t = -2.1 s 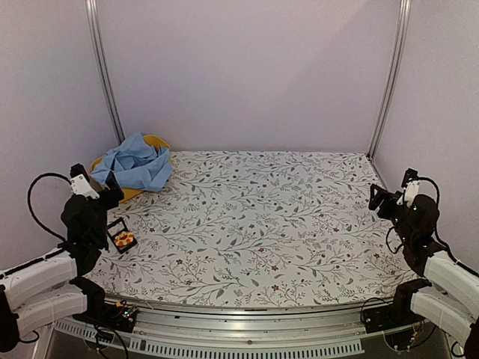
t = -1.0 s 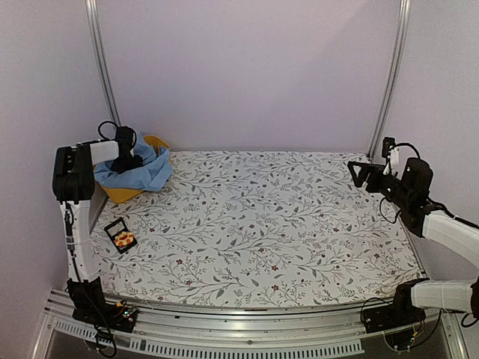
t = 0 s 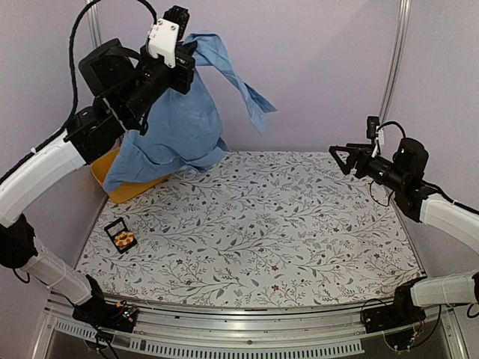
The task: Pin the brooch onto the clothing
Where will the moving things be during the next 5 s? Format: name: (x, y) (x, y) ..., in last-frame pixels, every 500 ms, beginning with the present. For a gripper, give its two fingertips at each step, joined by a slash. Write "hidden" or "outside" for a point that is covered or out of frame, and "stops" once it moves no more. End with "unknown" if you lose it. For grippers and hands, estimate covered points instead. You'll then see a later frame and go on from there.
light blue shirt: (177, 129) (247, 213) (250, 226) (248, 232) (272, 207) (278, 202) (278, 202) (279, 196) (284, 169) (266, 184) (265, 197)
robot's left gripper: (195, 45)/(195, 45) (266, 82)/(266, 83) (244, 149)/(261, 155) (196, 166)/(221, 172) (186, 188)/(212, 194) (214, 211)/(228, 227) (223, 229)/(225, 253) (220, 224)/(220, 224) (181, 142)/(181, 142) (188, 150)/(188, 150) (187, 169)/(187, 169)
robot's right gripper: (330, 149)/(346, 146) (325, 153)/(342, 152) (331, 171)/(351, 174) (301, 236)/(313, 236) (316, 173)/(316, 173) (325, 171)/(337, 172) (322, 195)/(334, 199) (323, 196)/(323, 196) (350, 108)/(351, 108) (326, 146)/(334, 147) (337, 167)/(350, 168)

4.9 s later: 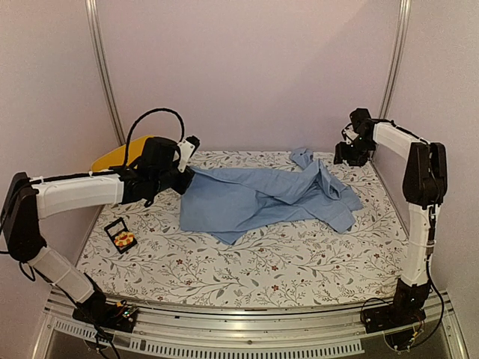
light blue shirt: (265, 197) (265, 197) (265, 197) (263, 186) (260, 170) (286, 130) (270, 190) (269, 212) (266, 228) (266, 228) (266, 233)
robot's left gripper: (187, 170)/(187, 170) (186, 168)/(186, 168) (186, 168)/(186, 168) (187, 169)/(187, 169) (181, 118)/(181, 118) (177, 69)/(177, 69) (178, 196)/(178, 196) (176, 235)/(176, 235) (168, 246)/(192, 254) (191, 206)/(196, 207) (185, 243)/(191, 245)
robot's right gripper: (333, 162)/(347, 164) (318, 184)/(325, 184) (311, 182)/(317, 184) (310, 186)/(314, 187) (319, 113)/(319, 113) (363, 63)/(363, 63) (356, 209)/(356, 209) (358, 249)/(358, 249) (356, 233)/(374, 239) (321, 200)/(327, 201) (313, 229)/(317, 229)

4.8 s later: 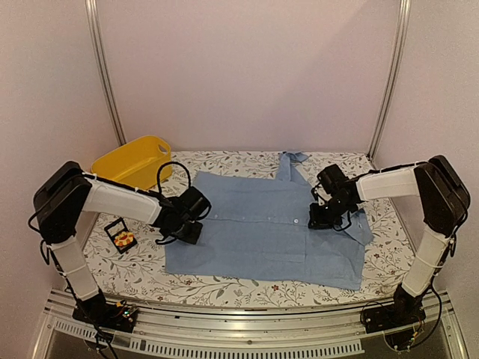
light blue shirt: (266, 229) (266, 241) (266, 250) (266, 250) (266, 250) (266, 250) (264, 250) (263, 251) (262, 253) (262, 253) (262, 248)
robot's left gripper: (187, 233)/(192, 235) (181, 260)/(189, 264) (207, 173)/(228, 180) (218, 174)/(238, 182) (218, 174)/(237, 183) (214, 173)/(233, 182) (215, 165)/(233, 171) (189, 175)/(206, 174) (208, 201)/(222, 206) (216, 211)/(216, 211) (227, 154)/(227, 154)
robot's right gripper: (310, 226)/(315, 226) (321, 245)/(326, 245) (292, 153)/(309, 155) (287, 161)/(300, 168) (280, 162)/(284, 169) (283, 160)/(283, 160) (243, 150)/(243, 150) (224, 213)/(224, 213) (224, 227)/(224, 227) (224, 229)/(227, 224) (313, 156)/(325, 156)

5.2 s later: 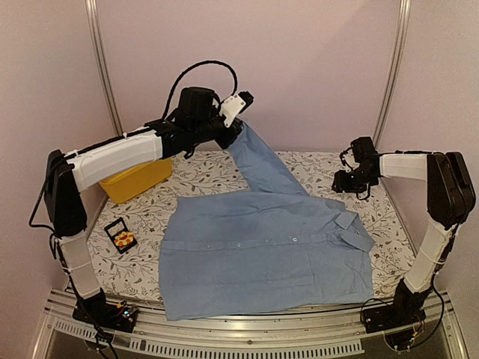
light blue shirt: (263, 245) (263, 241) (265, 232) (266, 232) (266, 232) (270, 237) (274, 245) stops
robot's left gripper: (239, 124)/(239, 124) (234, 96)/(235, 96) (236, 58)/(236, 59) (243, 65)/(244, 66) (243, 66)/(243, 66) (234, 112)/(234, 112) (223, 178)/(223, 178) (223, 162)/(223, 162) (211, 212)/(213, 229) (213, 165)/(217, 169) (225, 199)/(228, 202)
robot's right gripper: (332, 187)/(344, 188) (335, 212)/(349, 211) (334, 184)/(350, 181) (316, 186)/(328, 175) (318, 181)/(328, 172) (332, 172)/(332, 172) (337, 178)/(337, 178) (338, 179)/(339, 179) (342, 192)/(354, 189) (332, 164)/(334, 164) (321, 193)/(321, 193)

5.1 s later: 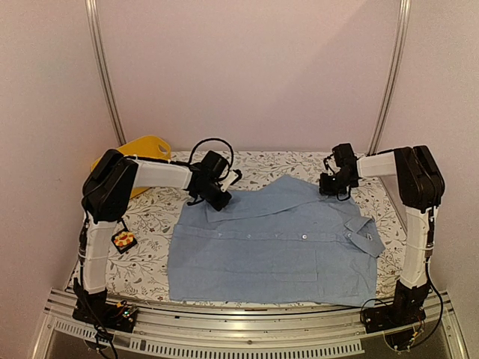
light blue shirt: (275, 245) (259, 229) (252, 227) (251, 227) (258, 224) stops
robot's left gripper: (221, 201)/(224, 203) (209, 184)/(213, 186) (194, 177)/(202, 181) (177, 206)/(185, 207) (176, 212)/(186, 216) (160, 207)/(173, 218) (122, 232)/(138, 240) (120, 238)/(132, 243) (124, 236)/(132, 241) (121, 234)/(130, 239) (119, 234)/(127, 238)
robot's right gripper: (322, 190)/(322, 190) (317, 172)/(317, 172) (323, 170)/(323, 170) (321, 218)/(321, 218) (329, 208)/(330, 208) (309, 193)/(316, 192) (303, 192)/(309, 190) stops

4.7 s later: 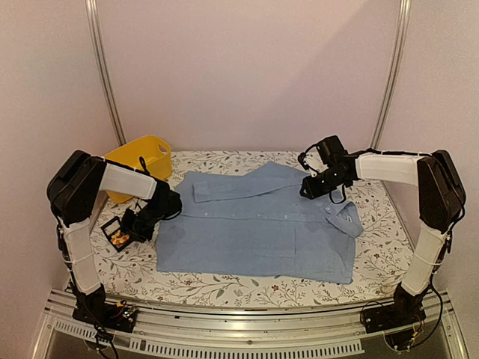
orange and yellow flower brooch: (120, 237) (118, 237) (117, 230) (195, 191) (262, 168) (290, 177) (291, 181) (290, 180) (290, 175) (291, 171) (291, 168)
robot's left gripper: (120, 234)/(130, 239) (119, 234)/(125, 238) (121, 229)/(121, 229) (173, 189)/(173, 189) (265, 163)/(265, 163) (282, 175)/(282, 175) (284, 178)/(284, 179) (283, 178)/(283, 179) (278, 178)/(281, 193) (281, 171)/(283, 184) (288, 166)/(290, 174)
robot's right gripper: (302, 193)/(307, 191) (301, 194)/(306, 192) (301, 194)/(306, 192) (298, 175)/(303, 173) (300, 163)/(300, 153) (302, 181)/(298, 171) (297, 181)/(295, 177) (294, 182)/(294, 181) (294, 177)/(294, 176) (297, 171)/(297, 170) (296, 168)/(296, 167)

